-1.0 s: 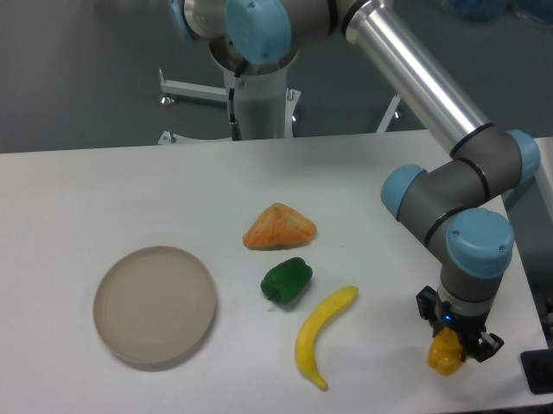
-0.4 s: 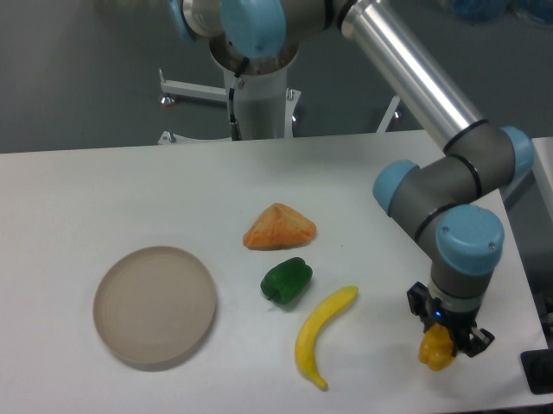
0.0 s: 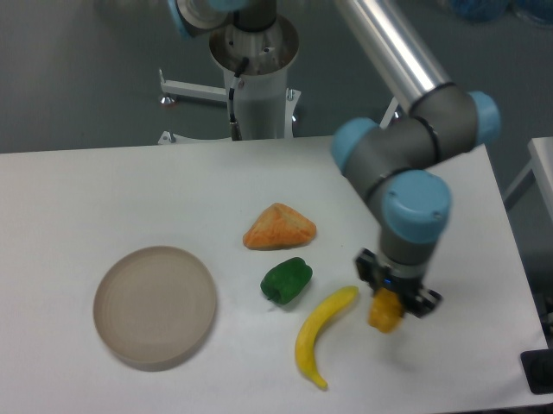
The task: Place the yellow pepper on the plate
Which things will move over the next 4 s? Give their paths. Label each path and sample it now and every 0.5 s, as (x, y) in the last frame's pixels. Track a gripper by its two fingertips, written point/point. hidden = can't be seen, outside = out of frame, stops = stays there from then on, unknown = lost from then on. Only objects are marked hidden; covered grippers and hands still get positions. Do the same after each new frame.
yellow pepper: (387, 309) (294, 291) (197, 282) (146, 277) (145, 280) stops
gripper: (404, 312)/(386, 300) (300, 288)/(282, 280) (193, 281)/(176, 273) (151, 277)/(137, 267) (147, 281)/(133, 271) (153, 285)/(138, 274) (158, 292)/(124, 266) (201, 288)/(164, 261) (289, 285)/(250, 256)

